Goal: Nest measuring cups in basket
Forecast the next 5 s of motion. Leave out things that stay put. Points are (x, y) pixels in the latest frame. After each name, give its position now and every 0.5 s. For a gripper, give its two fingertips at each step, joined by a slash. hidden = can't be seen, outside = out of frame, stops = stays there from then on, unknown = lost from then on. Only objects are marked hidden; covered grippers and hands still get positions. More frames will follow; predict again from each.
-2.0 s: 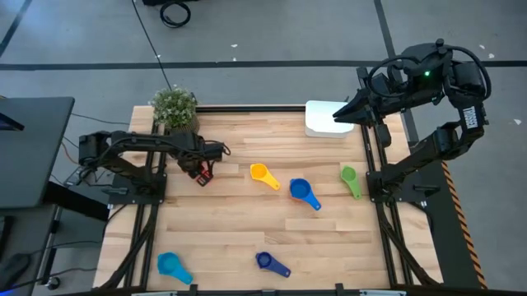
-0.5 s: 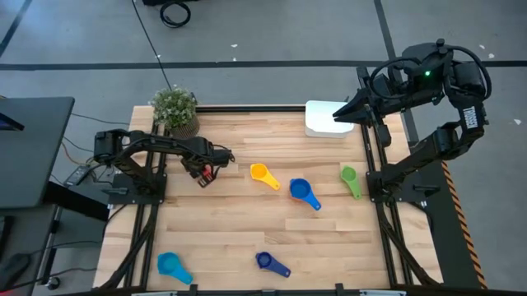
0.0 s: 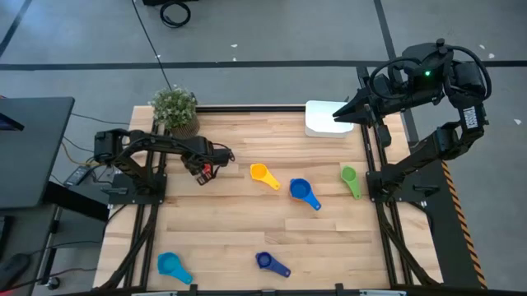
red measuring cup: (203, 169) (201, 160) (200, 156) (198, 152) (196, 150) (205, 150) (224, 152) (245, 154) (265, 162) (284, 172) (297, 179)
robot's left gripper: (189, 162)/(192, 166) (189, 158)/(191, 162) (191, 154)/(192, 158) (193, 153)/(194, 156) (194, 154)/(194, 155) (205, 157)/(205, 158) (220, 152)/(220, 152) (239, 155)/(239, 155) (254, 160)/(254, 161) (276, 176)/(276, 176) (288, 180)/(288, 180)
robot's right gripper: (334, 120)/(333, 116) (333, 119)/(332, 115) (333, 116)/(331, 112) (332, 113)/(331, 109) (332, 112)/(331, 108) (332, 112)/(331, 108) (331, 110)/(330, 106) (331, 108)/(331, 104) (348, 96)/(348, 92) (350, 102)/(349, 98) (353, 108)/(353, 105)

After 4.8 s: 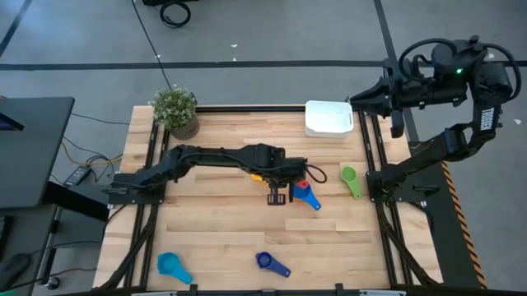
red measuring cup: (295, 178) (300, 182) (305, 186) (305, 189) (296, 189) (290, 187) stops
blue measuring cup: (304, 192) (304, 192) (304, 192) (302, 191) (296, 188) (292, 187) stops
robot's left gripper: (283, 180)/(283, 180) (292, 181)/(292, 182) (300, 190)/(299, 190) (296, 193)/(296, 193) (284, 190)/(284, 190) (282, 186)/(282, 190) (276, 172)/(277, 176) (247, 162)/(250, 166) (240, 152)/(244, 155) (236, 154)/(237, 155) (250, 160)/(252, 161)
robot's right gripper: (350, 104)/(350, 101) (354, 113)/(353, 109) (351, 120)/(351, 116) (357, 119)/(356, 115) (361, 116)/(360, 113) (361, 117)/(360, 114) (353, 137)/(352, 133) (350, 150)/(349, 147) (331, 149)/(331, 145) (324, 144)/(324, 141) (324, 144)/(324, 140)

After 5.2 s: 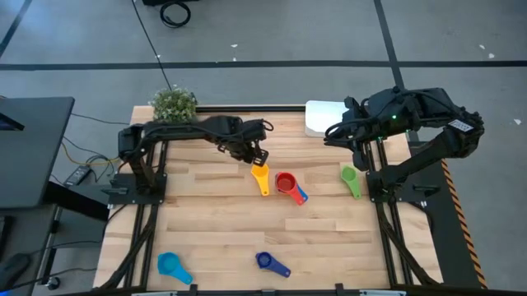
yellow measuring cup: (261, 178) (261, 178) (261, 178) (261, 178) (261, 180) (260, 181) (268, 187) (283, 188) (288, 189) stops
robot's left gripper: (249, 160)/(252, 161) (252, 157)/(255, 159) (249, 162)/(252, 163) (253, 168)/(256, 169) (257, 170)/(258, 171) (256, 173)/(257, 173) (259, 175)/(260, 175) (271, 179)/(272, 179) (281, 179)/(282, 178) (280, 184)/(281, 184) (279, 186)/(280, 186)
robot's right gripper: (324, 144)/(324, 140) (324, 144)/(324, 140) (324, 144)/(324, 140) (324, 144)/(324, 140) (324, 144)/(324, 140) (330, 140)/(329, 136) (337, 125)/(337, 121) (337, 117)/(337, 113) stops

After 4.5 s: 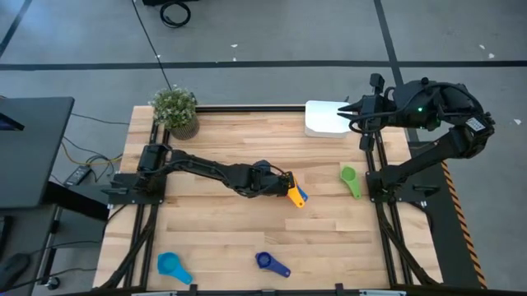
robot's left gripper: (280, 184)/(281, 184) (279, 186)/(280, 186) (281, 186)/(283, 185) (279, 189)/(281, 189) (274, 186)/(279, 185) (271, 200)/(275, 200) (264, 209)/(268, 212) (265, 211)/(269, 214) (272, 209)/(276, 212) (280, 209)/(284, 212) (285, 207)/(289, 210)
robot's right gripper: (338, 113)/(339, 110) (338, 114)/(338, 110) (338, 114)/(338, 110) (338, 114)/(338, 110) (338, 114)/(338, 110) (338, 133)/(338, 129) (323, 164)/(323, 161) (312, 178)/(313, 176) (312, 186)/(313, 184) (309, 191)/(310, 189) (302, 197)/(302, 196)

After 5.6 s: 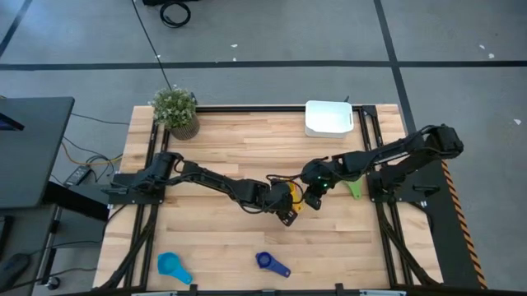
robot's left gripper: (285, 205)/(289, 208) (273, 204)/(276, 208) (236, 227)/(240, 228) (193, 254)/(197, 255) (183, 259)/(186, 260) (176, 268)/(180, 269) (175, 262)/(179, 262) stops
robot's right gripper: (303, 198)/(303, 197) (313, 196)/(313, 195) (319, 198)/(319, 197) (318, 196)/(318, 196) (315, 196)/(315, 196) stops

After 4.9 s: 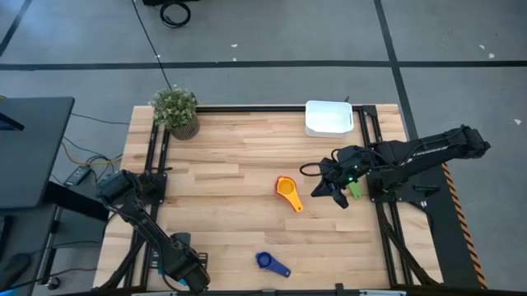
turquoise measuring cup: (173, 267) (179, 273) (204, 262) (249, 221) (279, 197) (281, 195) (268, 198) (254, 200) (251, 206) (253, 210) (254, 210)
robot's left gripper: (173, 262)/(180, 263) (182, 265)/(183, 265) (214, 255)/(215, 255) (259, 209)/(259, 209) (292, 187)/(293, 187) (292, 188)/(292, 188) (288, 182)/(289, 183) (259, 189)/(259, 189) (262, 204)/(262, 205) (260, 208)/(263, 209) (269, 199)/(274, 201)
robot's right gripper: (311, 196)/(311, 196) (316, 193)/(315, 193) (330, 159)/(330, 159) (338, 146)/(338, 145) (340, 140)/(340, 139) (340, 138)/(340, 137) (340, 138)/(340, 138) (339, 142)/(339, 141) (339, 143)/(339, 142) (339, 143)/(339, 142) (340, 149)/(340, 149)

